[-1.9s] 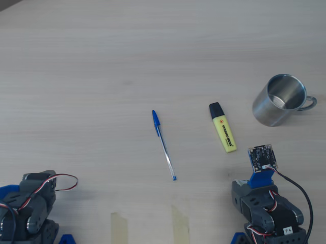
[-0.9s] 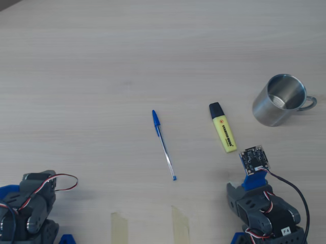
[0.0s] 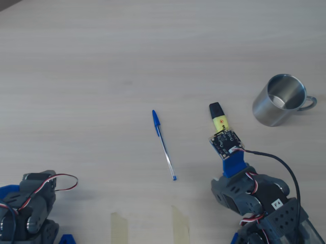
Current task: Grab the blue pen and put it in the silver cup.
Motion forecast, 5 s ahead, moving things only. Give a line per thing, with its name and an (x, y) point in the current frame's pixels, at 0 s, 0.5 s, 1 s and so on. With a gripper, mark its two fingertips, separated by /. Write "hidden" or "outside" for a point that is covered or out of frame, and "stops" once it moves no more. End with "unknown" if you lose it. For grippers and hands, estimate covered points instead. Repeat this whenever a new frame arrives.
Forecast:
gripper: (211, 173)/(226, 170) (181, 165)/(196, 160) (162, 156)/(176, 152) (162, 143)/(176, 141) (165, 135)/(179, 134) (163, 137)/(177, 136) (157, 139)/(171, 137) (153, 144)/(167, 142) (154, 147)/(168, 144) (159, 147)/(160, 147) (159, 146)/(160, 146)

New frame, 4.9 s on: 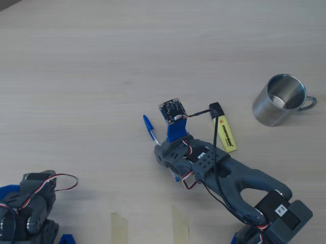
blue ballpoint pen: (161, 148) (155, 127) (150, 106) (144, 85) (180, 60) (251, 51) (297, 44) (298, 40) (291, 44) (295, 51) (297, 59)
gripper: (159, 147)/(160, 146) (161, 148)/(162, 148) (152, 127)/(153, 127) (147, 88)/(148, 88) (185, 60)/(187, 59) (264, 46)/(266, 46) (305, 48)/(307, 48) (297, 39)/(298, 39) (294, 45)/(296, 45) (298, 52)/(299, 52) (300, 57)/(302, 57)

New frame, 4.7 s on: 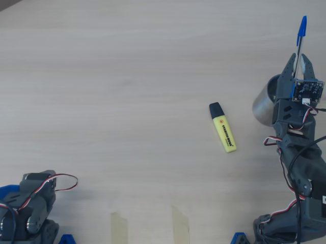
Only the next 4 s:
blue ballpoint pen: (298, 53) (296, 63) (293, 72) (290, 79) (287, 81) (283, 84) stops
gripper: (300, 52)/(301, 53) (299, 63)/(300, 63) (296, 71)/(297, 71) (293, 76)/(295, 76) (287, 74)/(311, 81) (285, 76)/(314, 84) (265, 94)/(294, 96) (246, 129)/(273, 131) (245, 174)/(267, 180)

